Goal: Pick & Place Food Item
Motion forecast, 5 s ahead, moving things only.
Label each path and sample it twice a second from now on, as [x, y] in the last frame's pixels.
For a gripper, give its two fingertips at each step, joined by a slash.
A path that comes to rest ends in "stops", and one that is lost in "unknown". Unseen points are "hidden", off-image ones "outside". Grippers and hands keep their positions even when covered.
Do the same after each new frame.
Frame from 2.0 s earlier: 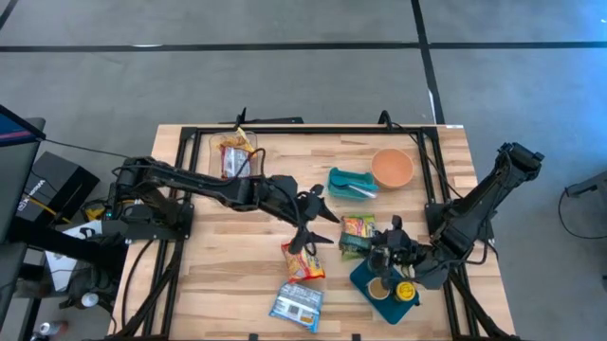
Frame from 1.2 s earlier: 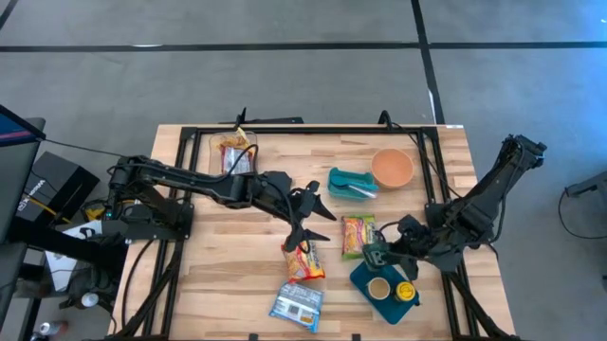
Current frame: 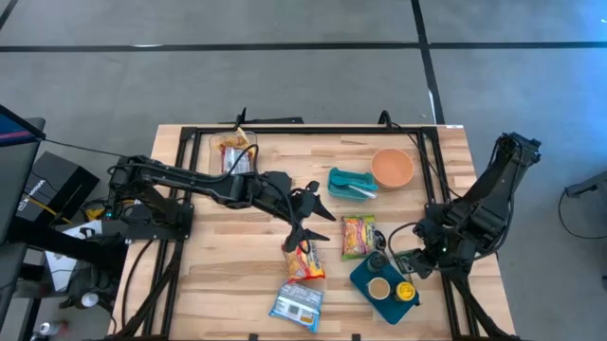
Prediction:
dark green can: [408, 260] [407, 265] [403, 265] [401, 272] [400, 275] [398, 276] [394, 278] [392, 278] stops
robot's right gripper: [411, 263]/[415, 259] [410, 267]/[415, 263] [404, 267]/[408, 262] [402, 274]/[407, 269] [400, 274]/[405, 269] [397, 273]/[401, 268] [397, 277]/[402, 272] [395, 275]/[400, 271] [393, 277]/[398, 272] stops

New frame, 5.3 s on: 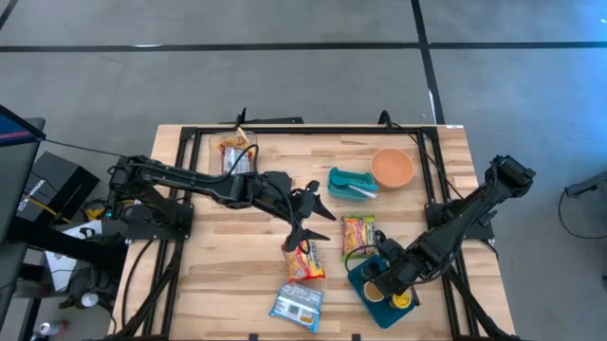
robot's left gripper: [336, 220]/[330, 239] [336, 218]/[331, 237] [336, 218]/[331, 237] [336, 219]/[331, 237] [335, 219]/[330, 237] [326, 223]/[321, 240] [304, 228]/[301, 244] [289, 207]/[291, 223] [279, 203]/[282, 217] [282, 224]/[283, 238] [281, 227]/[283, 240]
robot's right gripper: [389, 280]/[395, 276] [389, 282]/[396, 276] [388, 282]/[396, 275] [387, 283]/[397, 274] [388, 281]/[397, 273] [389, 279]/[396, 271] [385, 263]/[391, 256] [376, 246]/[382, 238] [372, 240]/[377, 233] stops

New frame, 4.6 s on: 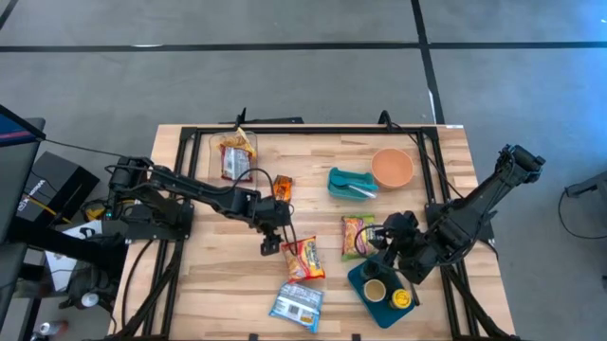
robot's left gripper: [282, 226]/[283, 240] [281, 228]/[284, 241] [280, 231]/[282, 243] [283, 237]/[284, 250] [284, 239]/[285, 252] [285, 243]/[284, 257] [287, 240]/[283, 255] [285, 242]/[281, 256] [286, 243]/[283, 255] [285, 246]/[284, 252] [285, 247]/[285, 249]

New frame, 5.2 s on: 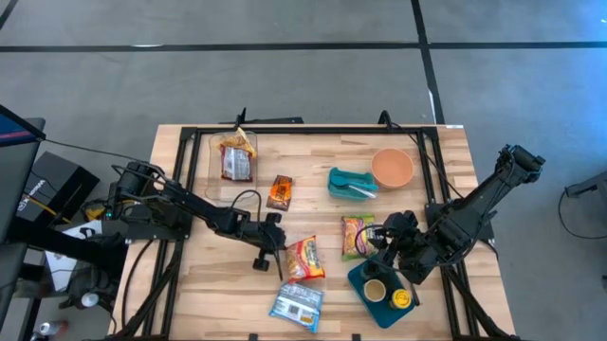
red and yellow snack bag: [303, 260] [306, 259] [303, 254] [294, 240] [282, 220] [267, 195] [251, 170] [244, 164] [242, 168] stops
robot's left gripper: [285, 248]/[285, 248] [288, 246]/[288, 246] [292, 239]/[292, 239] [290, 228]/[290, 228] [278, 209]/[278, 209] [260, 181]/[260, 181] [242, 152]/[242, 152] [231, 145]/[231, 145] [231, 155]/[231, 155] stops
robot's right gripper: [369, 239]/[375, 231] [369, 238]/[375, 230] [368, 234]/[374, 225] [368, 233]/[374, 225] [366, 227]/[372, 219] stops

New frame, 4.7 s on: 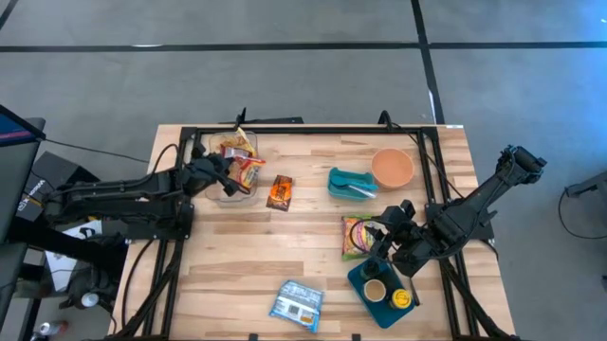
robot's left gripper: [233, 157]/[233, 157] [231, 156]/[231, 156] [230, 157]/[230, 157] [227, 158]/[229, 160] [225, 156]/[230, 161] [222, 153]/[228, 159] [219, 151]/[228, 159] [222, 149]/[230, 156] [249, 157]/[254, 164] [260, 179]/[260, 187] [268, 205]/[267, 214]

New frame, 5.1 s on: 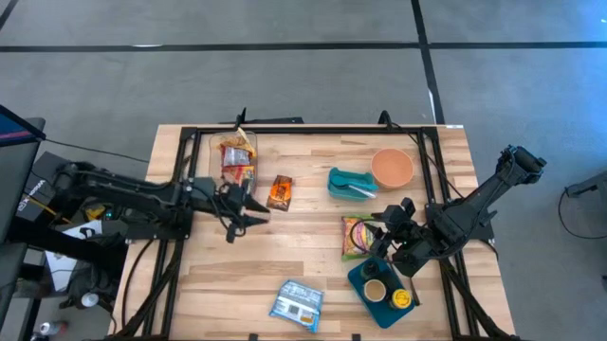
robot's left gripper: [270, 212]/[268, 220] [271, 237]/[269, 246] [273, 252]/[270, 261] [283, 256]/[281, 264] [283, 262]/[282, 270] [281, 266]/[281, 274] [285, 271]/[285, 278] [288, 279]/[288, 286] [282, 281]/[283, 289] stops
robot's right gripper: [365, 223]/[371, 215] [365, 222]/[371, 213] [365, 222]/[371, 213] [365, 220]/[371, 211] [363, 211]/[369, 202] [352, 195]/[359, 186] [353, 183]/[361, 175] [353, 178]/[361, 170] stops

